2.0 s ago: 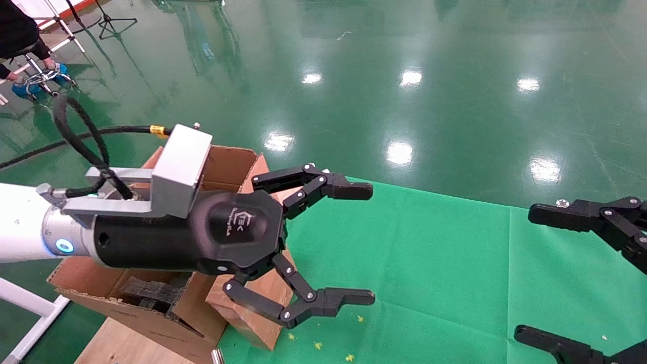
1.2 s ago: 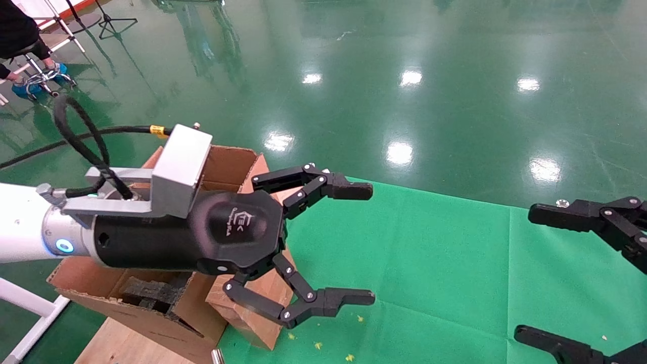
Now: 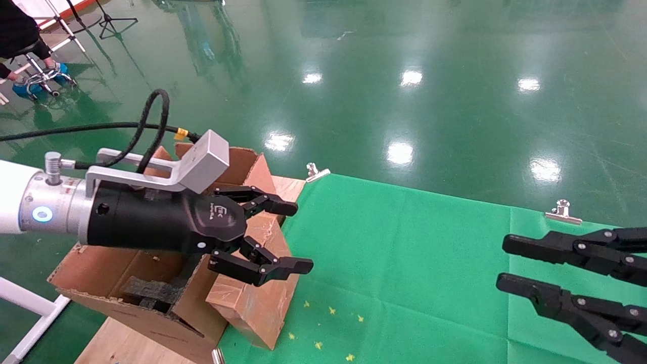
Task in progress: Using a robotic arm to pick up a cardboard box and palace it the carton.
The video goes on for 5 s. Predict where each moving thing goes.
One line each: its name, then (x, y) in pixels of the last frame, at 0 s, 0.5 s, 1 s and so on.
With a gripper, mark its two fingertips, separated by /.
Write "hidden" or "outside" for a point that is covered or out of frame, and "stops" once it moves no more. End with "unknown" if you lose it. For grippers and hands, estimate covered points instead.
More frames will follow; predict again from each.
small taped cardboard box: (254, 281) (254, 281) (254, 281) (254, 281) (254, 281) (266, 268) (281, 252) (261, 231) (187, 205) (113, 179) (115, 203)
robot's left gripper: (301, 276)/(295, 226) (281, 269)/(267, 233) (263, 270)/(243, 242) (262, 295)/(240, 268) (263, 302)/(241, 274) (262, 298)/(245, 277) (265, 283)/(257, 273) (239, 142)/(235, 138) (138, 114)/(134, 111) (112, 173)/(108, 171) (114, 200)/(110, 198)

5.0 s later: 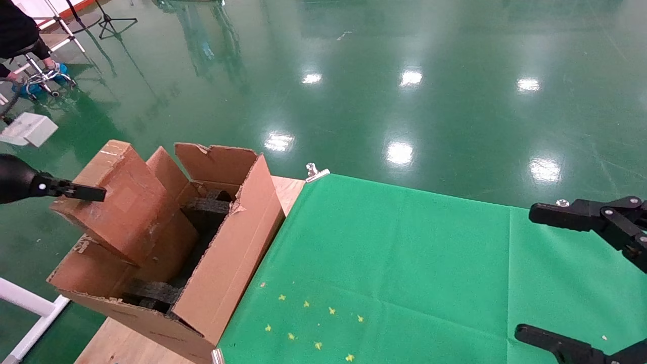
small taped cardboard box: (115, 203) (131, 222) (141, 231) (146, 238) (150, 244) (153, 250) (154, 250) (161, 253) (176, 263) (182, 267) (182, 267)
robot's left gripper: (114, 200)/(110, 198) (121, 219)/(117, 217) (134, 232)/(130, 231) (141, 244)/(137, 242) (146, 253)/(143, 252) (148, 260)/(145, 258) (148, 256)/(144, 255) (152, 252)/(142, 248) (162, 235)/(142, 227) (196, 168)/(172, 167) (214, 131)/(195, 138)

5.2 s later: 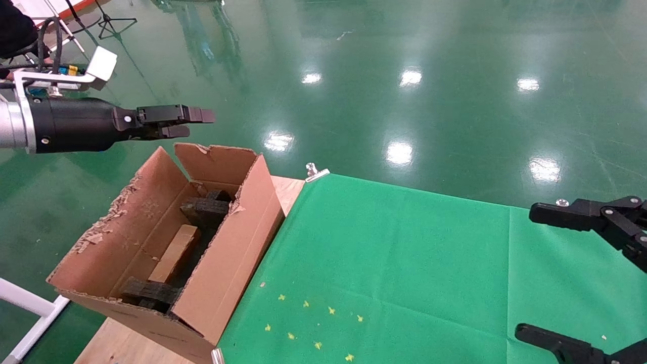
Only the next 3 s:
robot's left gripper: (219, 132)/(200, 138) (255, 141)/(238, 135) (296, 164)/(282, 142) (332, 211)/(325, 164) (360, 299)/(364, 214) (365, 333)/(373, 233) (364, 324)/(371, 227)

